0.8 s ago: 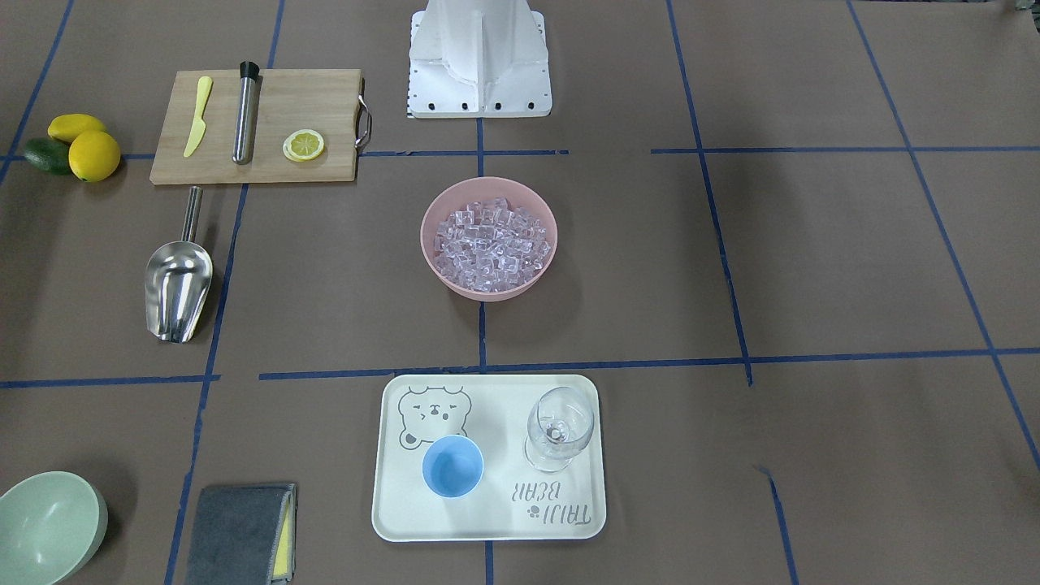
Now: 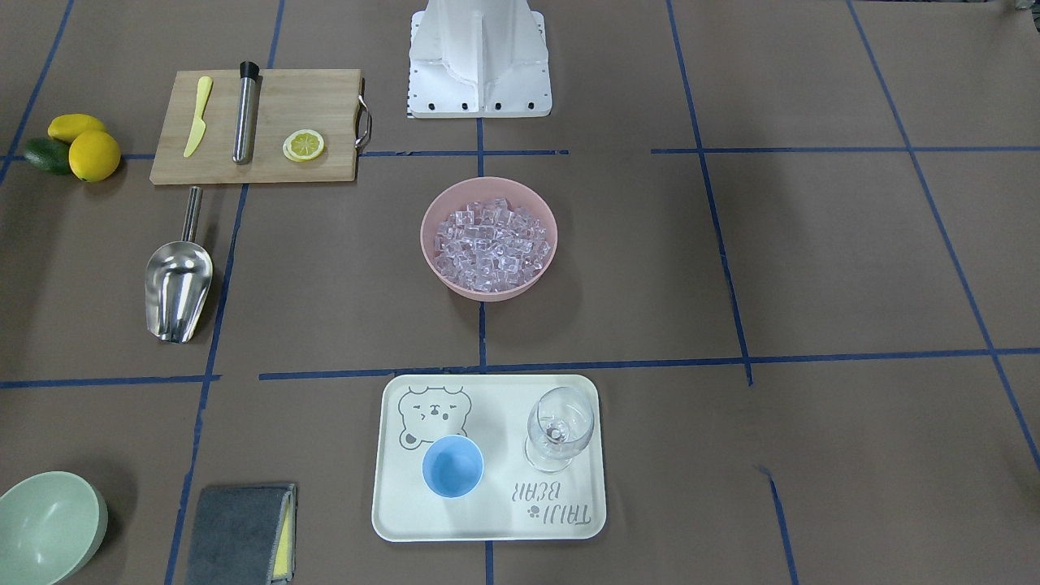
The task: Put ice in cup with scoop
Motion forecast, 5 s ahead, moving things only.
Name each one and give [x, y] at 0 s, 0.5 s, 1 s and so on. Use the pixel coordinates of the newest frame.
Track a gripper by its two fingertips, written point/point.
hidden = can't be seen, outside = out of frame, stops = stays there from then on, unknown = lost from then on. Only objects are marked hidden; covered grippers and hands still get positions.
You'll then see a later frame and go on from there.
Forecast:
robot's left gripper: outside outside/[1019, 221] [920, 262]/[865, 216] [821, 268]/[781, 216] [721, 287]/[690, 234] [657, 286]/[630, 235] [636, 279]/[612, 229] [633, 278]/[609, 228] stops
robot's right gripper: outside outside outside outside [79, 265]/[12, 269] [179, 236]/[120, 231] [216, 226]/[163, 218] [223, 225]/[170, 217] [218, 226]/[166, 220] [214, 227]/[175, 223] [204, 225]/[191, 224]

